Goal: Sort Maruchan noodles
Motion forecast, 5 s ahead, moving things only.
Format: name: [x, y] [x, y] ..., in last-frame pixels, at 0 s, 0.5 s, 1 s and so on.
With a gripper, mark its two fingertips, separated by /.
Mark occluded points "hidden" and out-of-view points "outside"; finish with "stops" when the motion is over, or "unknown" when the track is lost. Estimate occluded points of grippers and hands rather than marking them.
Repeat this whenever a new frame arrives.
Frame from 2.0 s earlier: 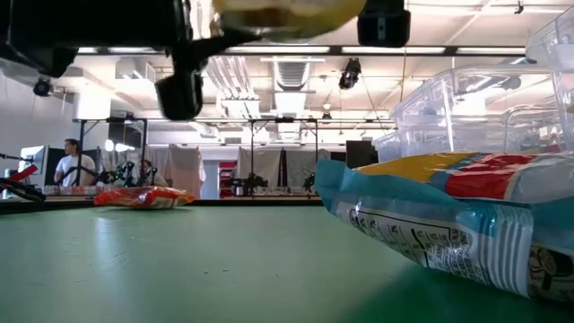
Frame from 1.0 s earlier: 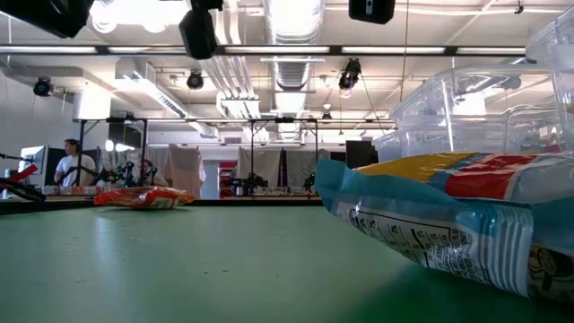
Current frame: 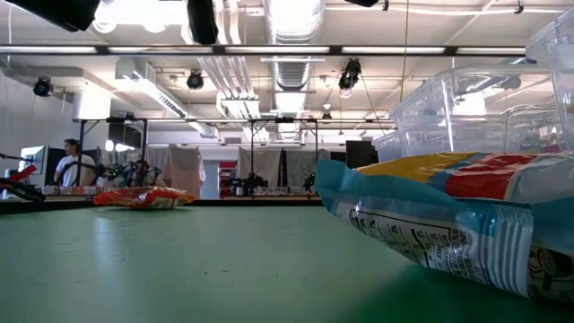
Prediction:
robot's left gripper: outside outside outside outside outside outside [292, 41]/outside [290, 47]/[306, 6] [289, 53]/[306, 14] [289, 54]/[306, 15] [292, 51]/[308, 10]
robot's right gripper: outside outside outside outside outside [347, 2]/[345, 17] outside/[414, 14] outside outside outside outside

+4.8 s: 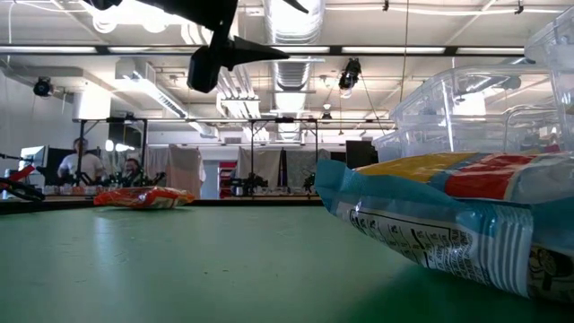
orange-red noodle packet: [143, 197] [143, 197] [143, 197] [143, 197] [165, 198] [219, 198] [212, 199] [212, 199] [212, 199] [245, 199] [253, 199]
robot's left gripper: [290, 54]/[306, 14] [284, 68]/[300, 33] [240, 129]/[259, 113] [165, 159]/[182, 161] [152, 190]/[171, 193] [222, 187]/[239, 184] [212, 178]/[226, 175] [165, 180]/[184, 172] [174, 197]/[192, 185] [210, 204]/[226, 189] [214, 193]/[228, 177]
robot's right gripper: outside outside [326, 7]/[335, 17] [294, 44]/[304, 49] [314, 88]/[324, 88] [305, 130]/[312, 128] [324, 127]/[332, 126] [296, 121]/[303, 125] [285, 140]/[292, 146] [278, 166]/[286, 173] [281, 174]/[289, 182]

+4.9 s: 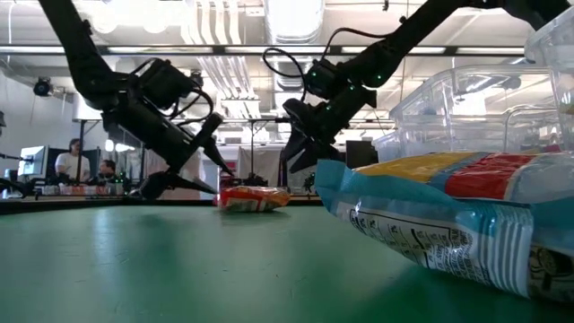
orange-red noodle packet: [253, 199] [253, 199] [253, 199] [264, 199] [277, 199] [285, 199] [287, 199] [289, 198] stops
robot's left gripper: [218, 192]/[232, 176] [204, 205]/[220, 191] [210, 212]/[226, 197] [227, 200]/[241, 184] [237, 206]/[251, 191] [250, 204]/[264, 187] [260, 208]/[275, 191] [267, 206]/[284, 185] [272, 202]/[285, 184] [275, 194]/[281, 186] [276, 187]/[277, 186]
robot's right gripper: [282, 173]/[289, 180] [278, 177]/[285, 187] [280, 184]/[289, 192] [283, 188]/[292, 195] [289, 195]/[298, 202] [298, 204]/[306, 210] [296, 203]/[305, 209] [297, 204]/[305, 210] [295, 203]/[304, 209] [306, 177]/[314, 185] [317, 169]/[326, 180]

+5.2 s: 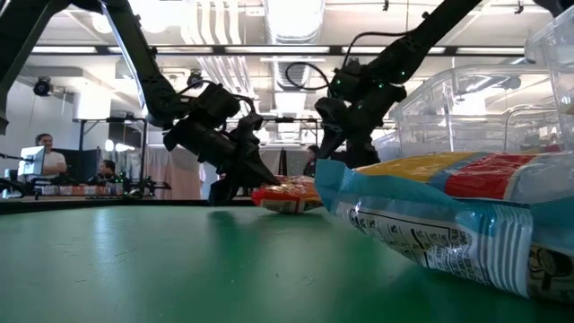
orange-red noodle packet: [291, 195] [292, 186] [293, 177] [296, 168] [300, 158] [323, 145] [349, 129] [375, 107] [400, 114] [408, 153] [408, 172]
robot's left gripper: [276, 185]/[276, 185] [276, 177]/[276, 177] [286, 162]/[286, 162] [288, 163]/[290, 152] [281, 153]/[283, 133] [276, 150]/[279, 133] [275, 152]/[280, 135] [275, 152]/[280, 135] [276, 152]/[280, 135] [278, 151]/[282, 134] [283, 150]/[286, 131]
robot's right gripper: [317, 175]/[328, 188] [307, 173]/[314, 192] [299, 165]/[305, 187] [301, 168]/[304, 180] [307, 160]/[309, 170] [327, 160]/[331, 166] [345, 129]/[349, 131] [369, 108]/[373, 109] [401, 113]/[406, 114] [411, 143]/[419, 144] [393, 122]/[402, 124]

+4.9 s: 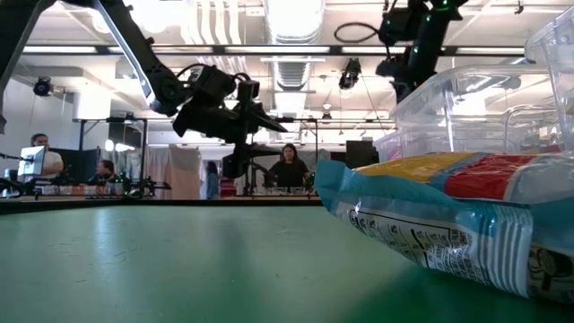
robot's left gripper: [282, 150]/[286, 131] [288, 147]/[293, 127] [312, 87]/[313, 66] [335, 53]/[334, 26] [308, 54]/outside [218, 93]/[230, 14] [203, 110]/[213, 20] [133, 102]/outside [116, 74]/outside outside outside
robot's right gripper: [400, 131]/[409, 133] [361, 63]/[366, 68] [376, 69]/[380, 75] [361, 30]/[362, 42] outside outside [456, 22]/[444, 57] [487, 54]/[456, 89] [468, 82]/[436, 109] [469, 87]/[431, 116] [517, 130]/[471, 156]

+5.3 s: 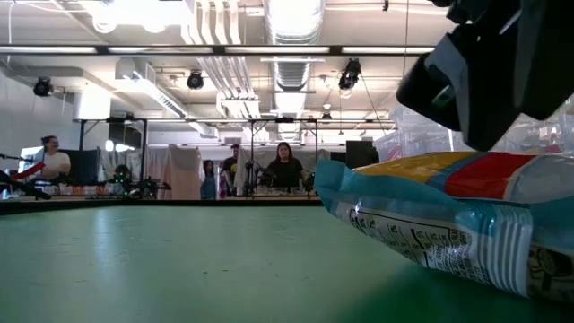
yellow noodle packet: [569, 106] hidden hidden hidden hidden hidden hidden [555, 118] stops
blue Maruchan ramen packet: [466, 215] [465, 216] [462, 217] [461, 217] [462, 217] [458, 217] [407, 211] [364, 206] [332, 203] [319, 202] [319, 202]
clear plastic bin: [560, 112] [560, 112] [560, 112] [560, 112] [560, 112] hidden hidden [544, 116] stops
robot's left gripper: outside outside outside outside outside outside outside outside [131, 19]/outside [106, 63]/[128, 48] [145, 138]/[164, 118]
robot's right gripper: [499, 174]/[462, 191] [557, 198]/[512, 214] [523, 204]/[499, 221] outside outside/[533, 269] outside/[528, 222] [445, 257]/[418, 256] [310, 230]/[308, 228] [267, 206]/[271, 205] [251, 159]/[257, 163] [325, 173]/[327, 174]

